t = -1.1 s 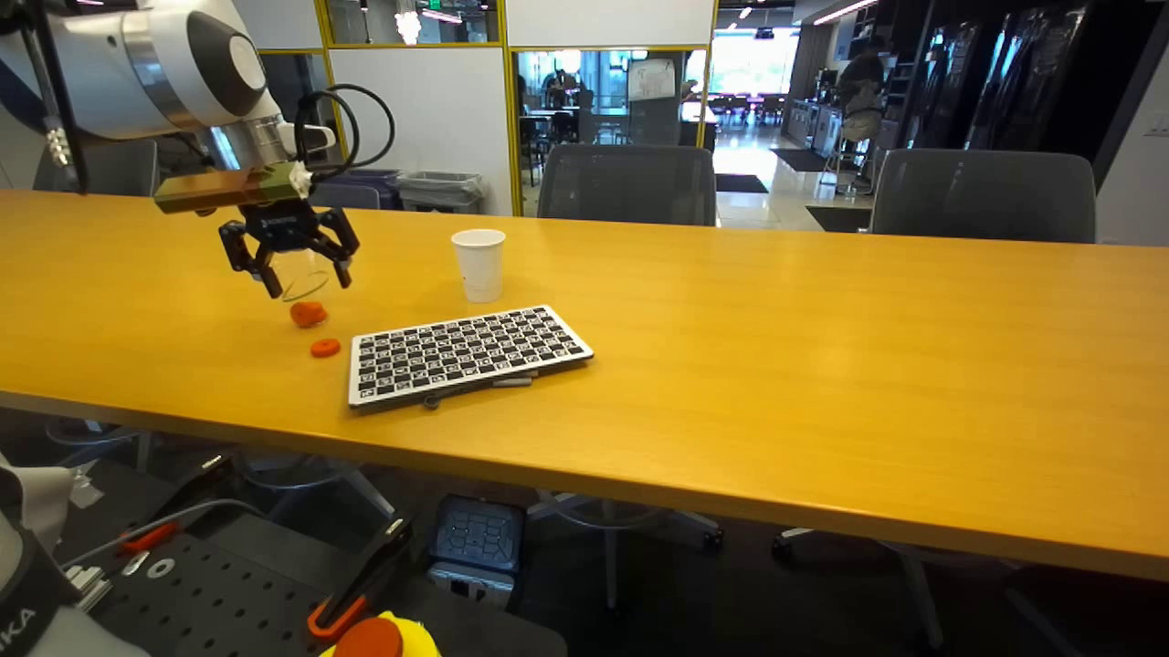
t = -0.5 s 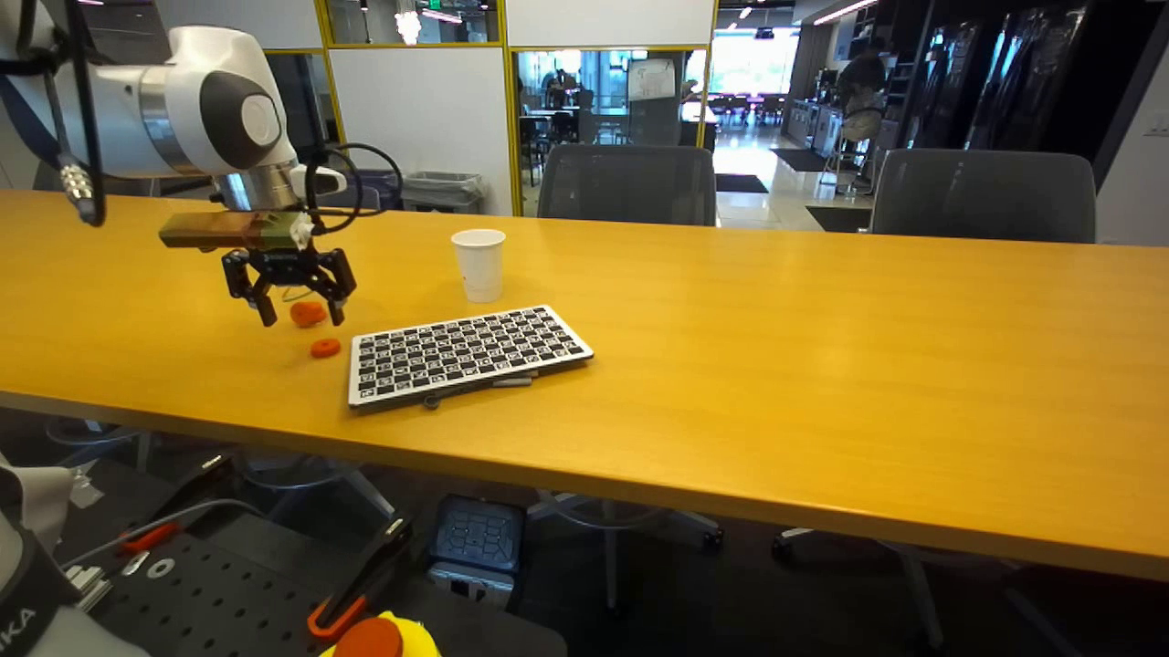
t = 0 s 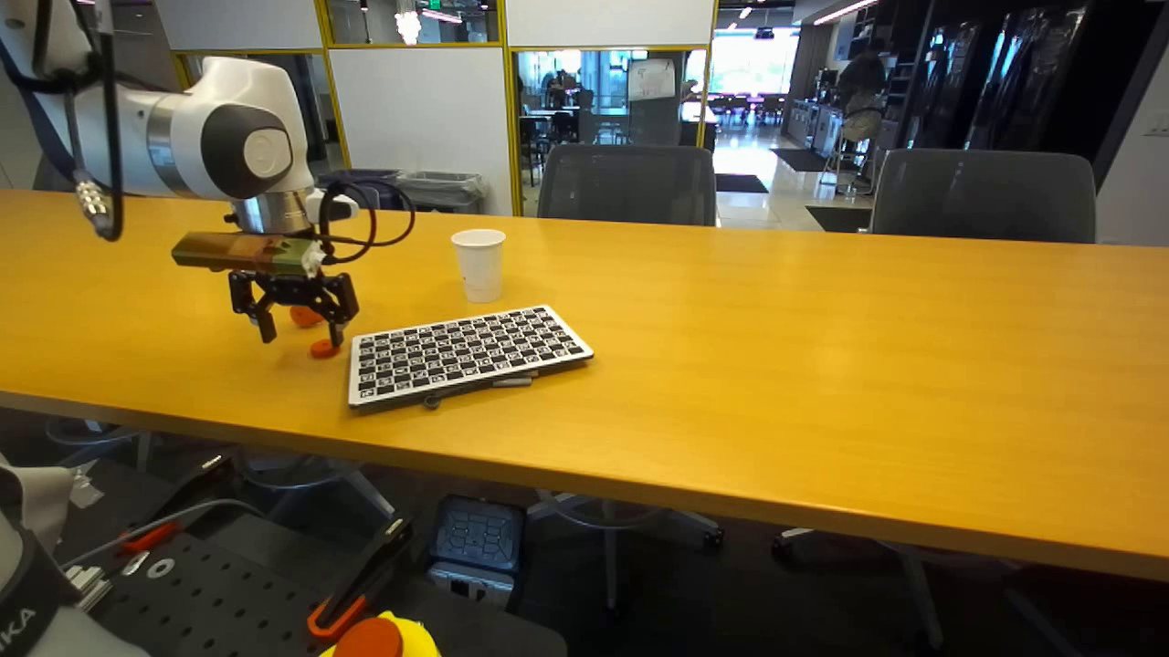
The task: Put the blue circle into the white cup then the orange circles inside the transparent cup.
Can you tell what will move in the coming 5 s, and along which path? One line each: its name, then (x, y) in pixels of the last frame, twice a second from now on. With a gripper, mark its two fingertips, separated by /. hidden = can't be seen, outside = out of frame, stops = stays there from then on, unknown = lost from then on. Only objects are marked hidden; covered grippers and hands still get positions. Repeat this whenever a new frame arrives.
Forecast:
orange ring disc: (325, 347) (325, 347) (325, 347) (325, 347) (325, 347) (324, 347) (323, 347) (323, 336) (326, 304) (323, 269) (312, 250)
gripper: (335, 343)/(272, 339) (338, 345)/(275, 341) (343, 342)/(281, 338) (345, 342)/(283, 338) (345, 343)/(282, 340) (344, 344)/(283, 342) (339, 350)/(310, 349) (341, 345)/(313, 346) (345, 301)/(317, 304) (339, 268)/(312, 271) (332, 247)/(305, 252)

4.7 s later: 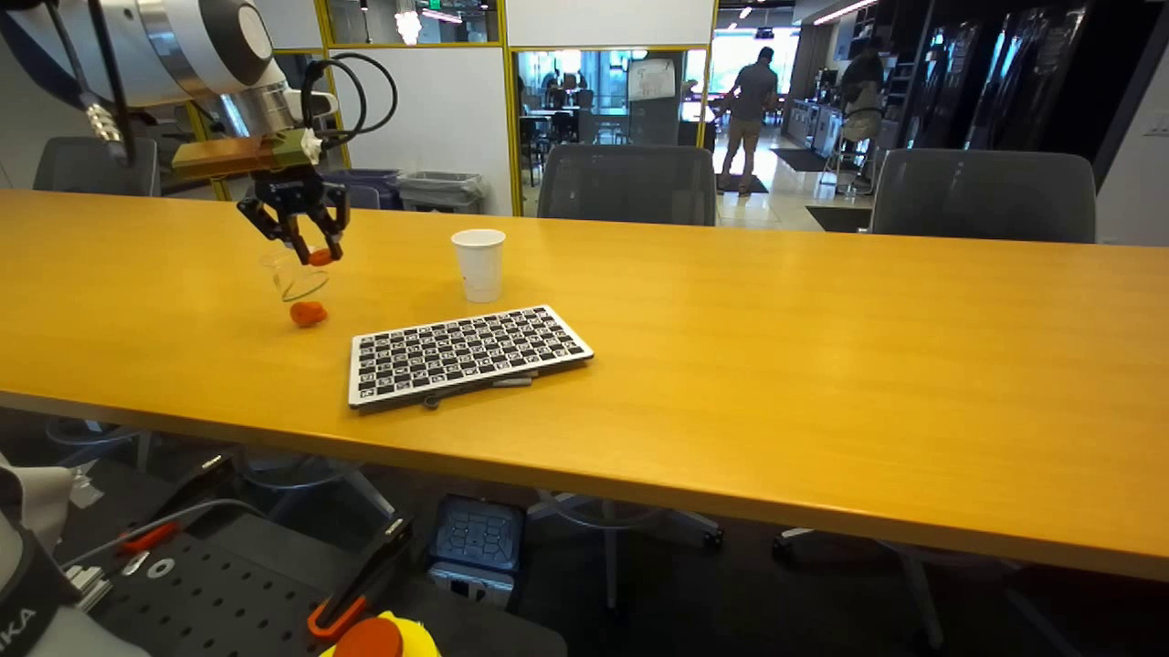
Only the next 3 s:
orange ring disc: (320, 257) (306, 244) (295, 243) (299, 266) (308, 298) stops
gripper: (337, 256)/(309, 261) (323, 242)/(295, 248) (309, 241)/(280, 247) (309, 241)/(278, 248) (331, 234)/(269, 246) (378, 209)/(315, 219) (378, 200)/(309, 211)

